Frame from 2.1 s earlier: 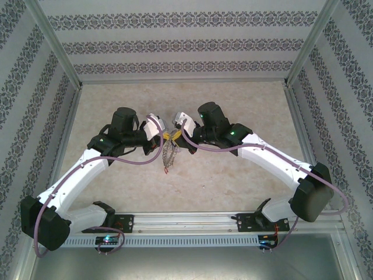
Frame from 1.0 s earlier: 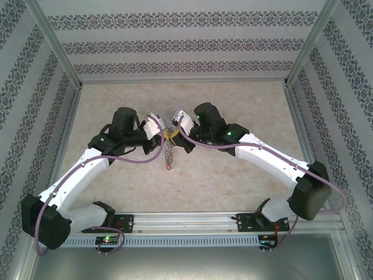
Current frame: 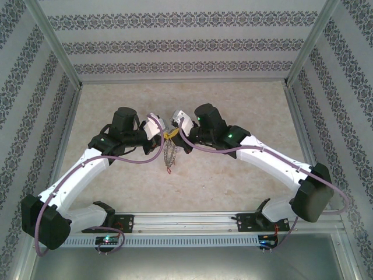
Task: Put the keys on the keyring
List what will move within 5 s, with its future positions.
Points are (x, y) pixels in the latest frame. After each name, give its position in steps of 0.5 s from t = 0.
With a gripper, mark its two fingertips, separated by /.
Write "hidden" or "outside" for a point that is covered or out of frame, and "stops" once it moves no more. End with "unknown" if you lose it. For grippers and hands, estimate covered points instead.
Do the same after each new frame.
key with black tag: (173, 139) (173, 139) (175, 138) (175, 138) (176, 138) (176, 138) (179, 138) (179, 140) stops
robot's right gripper: (170, 138)/(170, 138) (173, 138)/(173, 138) (175, 136)/(175, 136) (177, 136)/(178, 136) (182, 134)/(184, 131) (176, 136)/(178, 131) (182, 131)/(184, 127) (182, 135)/(183, 129) (180, 139)/(180, 132) (178, 134)/(179, 127) (179, 136)/(179, 132)

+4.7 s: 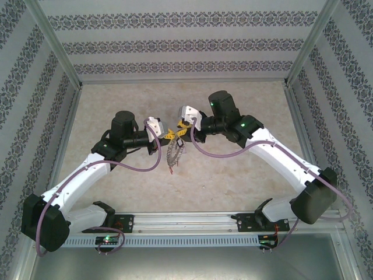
key with black tag: (180, 142) (181, 142) (182, 143) (183, 145) (183, 148) stops
robot's left gripper: (175, 136)/(175, 136) (175, 136)/(175, 136) (176, 136)/(176, 137) (177, 138)/(177, 138) (177, 134)/(178, 140) (180, 139)/(181, 145) stops
robot's right gripper: (177, 134)/(178, 127) (180, 136)/(180, 133) (180, 138)/(180, 136) (180, 142)/(180, 138) (181, 142)/(181, 142) stops

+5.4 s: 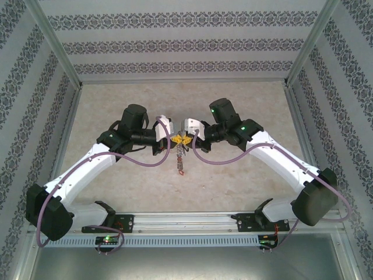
metal keyring with red tags: (180, 151) (184, 152) (183, 151) (183, 150) (184, 150) (185, 149) (185, 150) (185, 150) (186, 151) stops
robot's left gripper: (181, 141)/(181, 141) (183, 138)/(183, 139) (184, 138)/(185, 138) (185, 136)/(185, 136) (185, 137)/(185, 137) (183, 135)/(183, 137) (183, 131)/(185, 138) (184, 139)/(184, 140) stops
robot's right gripper: (183, 143)/(183, 142) (186, 142)/(186, 139) (186, 143)/(186, 140) (187, 144)/(187, 139) (186, 140)/(186, 139) (187, 139)/(187, 139) (189, 140)/(189, 140) (188, 141)/(188, 141) (189, 141)/(189, 138) stops

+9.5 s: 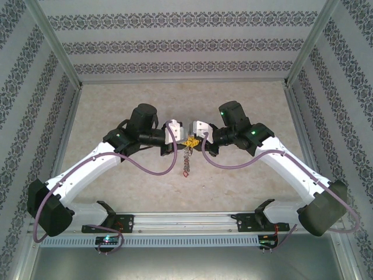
robot's left gripper: (191, 142)/(191, 143) (192, 139)/(192, 140) (189, 141)/(189, 141) (186, 140)/(186, 141) (187, 140)/(187, 141) (187, 140)/(187, 141) (188, 140)/(188, 141) (185, 143)/(185, 147) (185, 145)/(185, 146) (186, 144)/(186, 145) (188, 141)/(188, 142)
robot's right gripper: (190, 144)/(190, 144) (193, 141)/(193, 141) (195, 140)/(195, 140) (197, 142)/(197, 138) (193, 145)/(193, 140) (189, 144)/(189, 139) (188, 143)/(188, 143) (188, 145)/(188, 145) (187, 146)/(187, 146) (191, 143)/(191, 139) (191, 145)/(191, 140)

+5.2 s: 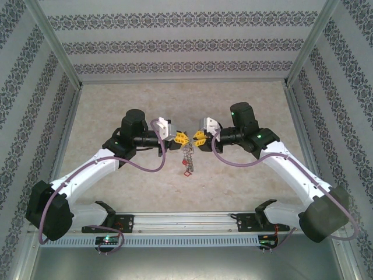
metal keyring with red tags: (188, 153) (191, 154) (189, 154) (191, 155) (191, 156) (188, 154) (189, 152) (192, 151) (184, 151) (168, 153) (156, 155)
key with black tag: (191, 147) (191, 146) (191, 145) (192, 143) (194, 142) (193, 141) (194, 139) (195, 133) (183, 133) (163, 139) (147, 144)
robot's left gripper: (188, 141)/(188, 141) (189, 140)/(189, 141) (189, 141)/(189, 142) (189, 141)/(189, 142) (188, 142)/(188, 143) (188, 142)/(188, 143) (188, 141)/(188, 142) (187, 135)/(188, 142) (156, 118)/(172, 135) (122, 125)/(144, 128) (89, 142)/(108, 129)
robot's right gripper: (193, 144)/(194, 139) (193, 148)/(193, 141) (189, 151)/(190, 144) (190, 144)/(190, 142) (193, 142)/(194, 142) (194, 143)/(194, 143) (194, 139)/(194, 139) (197, 135)/(197, 135) (202, 113)/(202, 113) (190, 110)/(190, 109) (158, 141)/(158, 141)

